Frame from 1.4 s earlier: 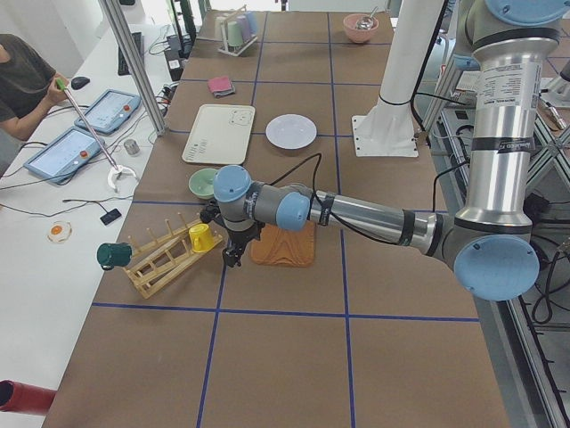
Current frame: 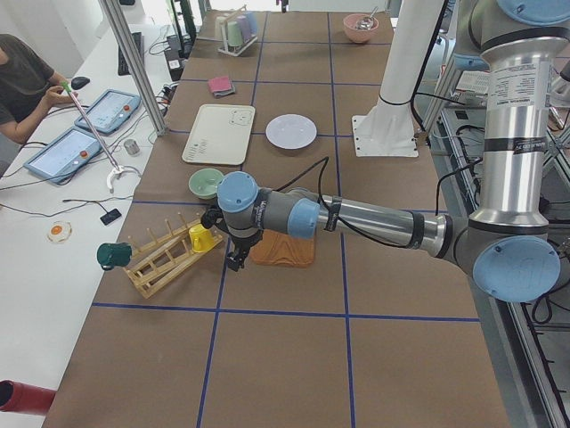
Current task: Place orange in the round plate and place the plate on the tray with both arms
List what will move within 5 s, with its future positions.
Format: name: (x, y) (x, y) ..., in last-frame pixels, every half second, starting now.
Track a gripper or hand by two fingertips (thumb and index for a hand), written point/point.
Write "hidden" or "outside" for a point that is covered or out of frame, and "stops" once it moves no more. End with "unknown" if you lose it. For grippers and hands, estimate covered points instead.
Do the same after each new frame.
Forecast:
human hand on the left: (63, 88)/(71, 98) (64, 89)/(71, 98) (64, 90)/(71, 98) (59, 97)/(66, 104) (41, 120)/(45, 126) (26, 134)/(29, 139) (17, 131)/(20, 137) (10, 125)/(12, 134) (9, 119)/(9, 132) outside outside
human hand on the right: (65, 82)/(70, 86) (65, 82)/(70, 86) (65, 82)/(70, 86) (65, 82)/(71, 84) (65, 80)/(72, 80) (66, 78)/(73, 77) (68, 75)/(75, 74) (68, 75)/(76, 72) (68, 76)/(77, 72) outside outside
robot's left gripper: (241, 265)/(258, 240) (244, 266)/(261, 241) (244, 263)/(261, 237) (244, 260)/(262, 235) (245, 247)/(262, 224) (252, 223)/(269, 204) (268, 213)/(281, 195) (270, 212)/(283, 195) (268, 213)/(281, 197) stops
robot's right gripper: (284, 12)/(278, 5) (283, 12)/(277, 5) (283, 12)/(277, 6) (284, 13)/(277, 8) (283, 16)/(276, 11) (283, 19)/(274, 13) (284, 22)/(275, 17) stops

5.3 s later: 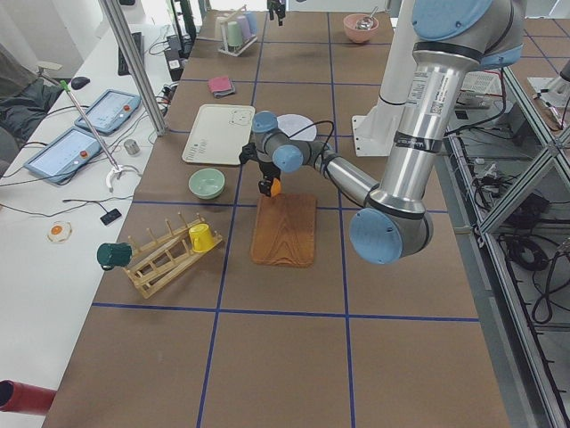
orange: (272, 186) (279, 152) (285, 122) (288, 126) (291, 130) stops
robot's left gripper: (269, 199)/(277, 186) (277, 151)/(281, 138) (286, 129)/(289, 118) (288, 132)/(292, 121) (291, 136)/(295, 125) (289, 130)/(293, 116) (278, 134)/(283, 118) (269, 144)/(276, 128) (266, 150)/(274, 133) (263, 156)/(271, 140) (262, 157)/(270, 141)
robot's right gripper: (281, 25)/(272, 20) (280, 25)/(272, 19) (280, 25)/(273, 19) (280, 24)/(273, 19) (280, 24)/(273, 19) (279, 26)/(273, 20) (276, 37)/(274, 34) (268, 56)/(270, 56) (268, 64)/(274, 69) (284, 80)/(291, 90) (296, 92)/(303, 104)

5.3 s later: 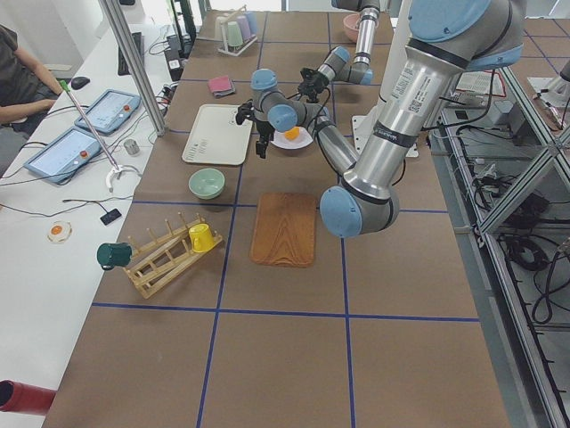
orange: (291, 131) (291, 131) (291, 131) (291, 131) hidden hidden hidden (211, 118) (212, 122) (214, 126) (215, 128)
round white plate: (291, 131) (291, 131) (291, 131) (289, 130) (280, 125) (275, 122) hidden (218, 121) (219, 125) (220, 128) (221, 130)
robot's left gripper: (263, 157)/(271, 141) (263, 157)/(271, 141) (263, 158)/(271, 141) (263, 157)/(271, 141) (263, 157)/(271, 141) (262, 155)/(270, 139) (250, 154)/(258, 135) (237, 178)/(250, 158) (239, 182)/(255, 162) (240, 189)/(257, 170) (239, 224)/(258, 204)
robot's right gripper: (295, 99)/(302, 111) (294, 104)/(301, 115) (294, 105)/(300, 115) (293, 110)/(299, 119) (293, 114)/(295, 117) (283, 106)/(283, 107) (262, 93)/(262, 94) (234, 102)/(234, 103) (230, 114)/(231, 115) (232, 111)/(237, 116) (247, 96)/(254, 103)

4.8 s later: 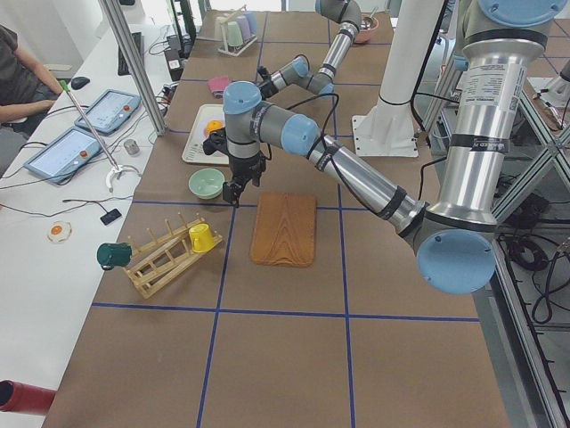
robot's left gripper: (236, 207)/(255, 188) (239, 238)/(260, 217) (239, 241)/(259, 220) (235, 247)/(257, 225) (229, 264)/(250, 241) (239, 282)/(257, 255) (240, 280)/(256, 252) (236, 278)/(253, 251) (236, 274)/(253, 247) (233, 273)/(251, 247) (229, 276)/(247, 250)
robot's right gripper: (238, 100)/(246, 109) (254, 87)/(258, 89) (250, 41)/(248, 38) (258, 17)/(252, 11) outside outside outside (281, 1)/outside stops

